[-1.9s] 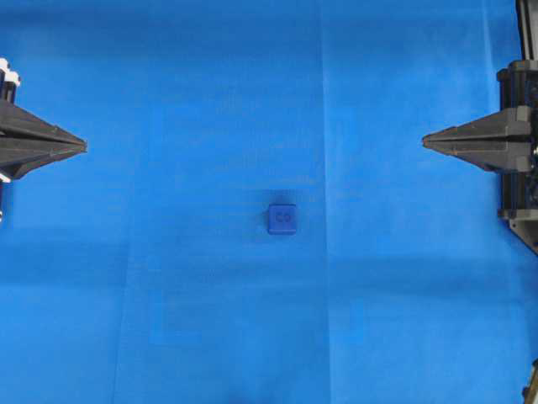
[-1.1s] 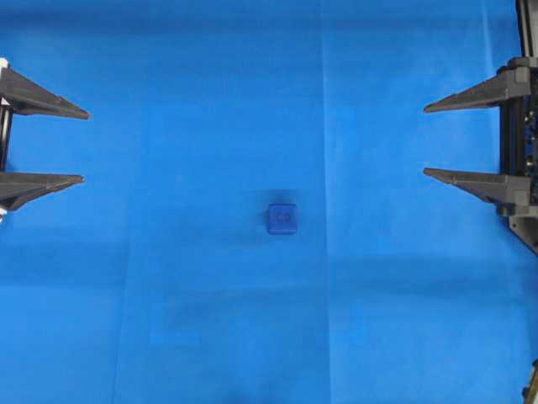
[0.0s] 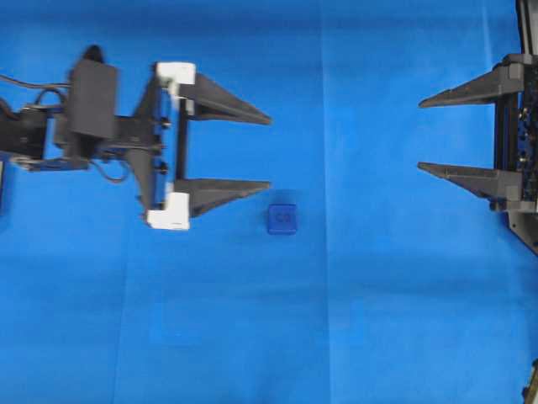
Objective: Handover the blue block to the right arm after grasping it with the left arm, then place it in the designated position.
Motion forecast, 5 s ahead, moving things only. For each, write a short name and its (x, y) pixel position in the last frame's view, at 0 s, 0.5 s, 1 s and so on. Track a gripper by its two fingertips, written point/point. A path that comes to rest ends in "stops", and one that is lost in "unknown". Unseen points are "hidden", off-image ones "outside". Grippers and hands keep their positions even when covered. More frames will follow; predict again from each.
robot's left gripper: (270, 112)/(266, 192) (306, 117)/(304, 196) (317, 135)/(317, 208) (310, 149)/(311, 218) (305, 151)/(306, 220) (305, 150)/(306, 219) (304, 151)/(307, 220) (304, 151)/(307, 220) (295, 163)/(301, 227) (297, 193)/(300, 253) (299, 200)/(302, 257)
robot's right gripper: (427, 176)/(424, 96) (425, 175)/(422, 96) (423, 176)/(420, 97) (422, 177)/(419, 99) (421, 177)/(418, 99) (420, 177)/(417, 99) (419, 177)/(417, 100) (418, 178)/(415, 101) (416, 178)/(414, 102) (410, 180)/(407, 105) (406, 182)/(403, 107)

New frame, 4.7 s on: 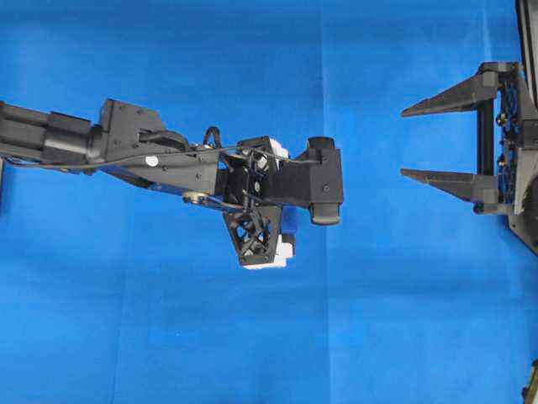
blue block: (282, 219) (282, 219) (282, 219) (282, 219) (281, 218) (280, 213) (281, 205) (281, 195) (280, 181) stops
robot's left gripper: (298, 196)/(301, 254) (294, 203)/(297, 258) (293, 205)/(296, 259) (294, 216)/(295, 244) (292, 214)/(294, 243) (289, 210)/(290, 240) (290, 198)/(292, 231) (295, 187)/(296, 222) (294, 170)/(295, 208) (293, 167)/(295, 205) (290, 166)/(292, 204)

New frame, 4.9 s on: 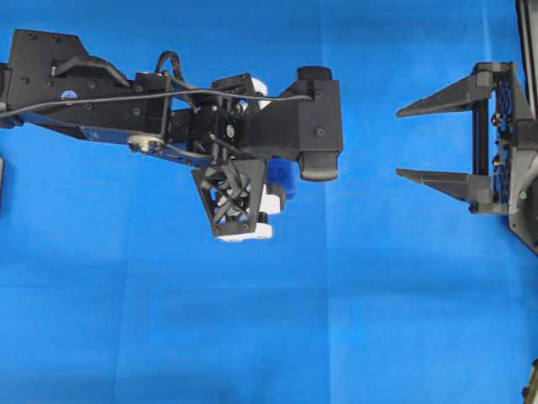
blue block: (277, 179) (277, 179) (261, 170) (244, 161) (227, 153) stops
robot's left gripper: (290, 167)/(292, 204) (292, 166)/(293, 204) (276, 152)/(277, 191) (246, 138)/(244, 179) (236, 134)/(233, 175) stops
robot's right gripper: (402, 182)/(400, 107) (402, 181)/(400, 106) (401, 179)/(399, 103) (400, 178)/(397, 102) (399, 178)/(397, 102) (399, 184)/(396, 103) (400, 187)/(403, 126) (399, 179)/(404, 141) (399, 180)/(404, 142) (399, 179)/(405, 141) (395, 182)/(401, 144)

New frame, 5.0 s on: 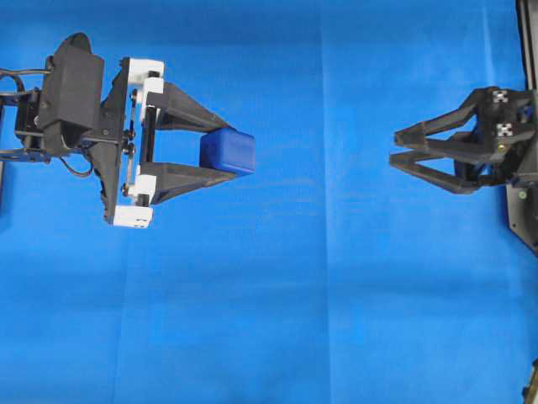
blue block: (227, 151) (227, 151) (227, 151) (227, 152) (227, 150) (226, 149) (226, 146) (275, 139) (331, 132) (341, 132) (344, 134)
robot's left gripper: (236, 133)/(233, 174) (236, 133)/(233, 174) (236, 133)/(234, 174) (236, 134)/(233, 175) (236, 133)/(234, 174) (236, 132)/(234, 174) (238, 117)/(233, 196) (228, 113)/(222, 192) stops
robot's right gripper: (395, 182)/(401, 144) (343, 181)/(336, 143) (259, 185)/(237, 147) (229, 184)/(203, 146) (223, 171)/(211, 153) (223, 166)/(211, 149) (222, 163)/(210, 145) (260, 162)/(250, 142) (330, 149)/(325, 127) (333, 151)/(328, 125) (333, 156)/(330, 118)

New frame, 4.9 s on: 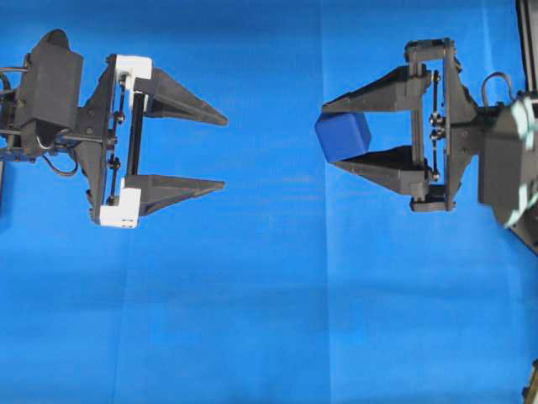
blue block: (343, 136) (347, 130) (348, 130) (350, 130) (353, 131) (357, 134) (366, 147) (365, 156) (346, 171) (314, 190) (283, 210)
robot's right gripper: (333, 157)/(330, 119) (335, 153)/(335, 116) (336, 153)/(336, 117) (337, 152)/(338, 116) (338, 152)/(338, 116) (342, 154)/(343, 119) (363, 169)/(366, 137) (361, 171)/(364, 139) (322, 207)/(322, 177) (279, 233)/(279, 207) (262, 240)/(261, 216)

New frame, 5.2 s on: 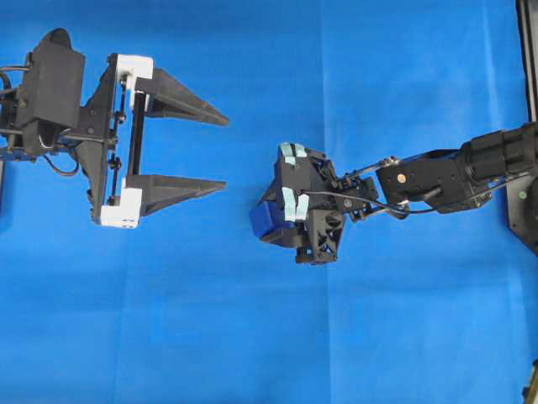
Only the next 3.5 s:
blue block: (270, 218) (271, 219) (281, 218) (288, 218) stops
robot's right gripper: (261, 240)/(261, 216) (261, 240)/(262, 216) (263, 247)/(265, 198) (277, 224)/(281, 166) (319, 188)/(325, 121) (340, 180)/(345, 111) (340, 179)/(345, 109) (338, 183)/(340, 111)

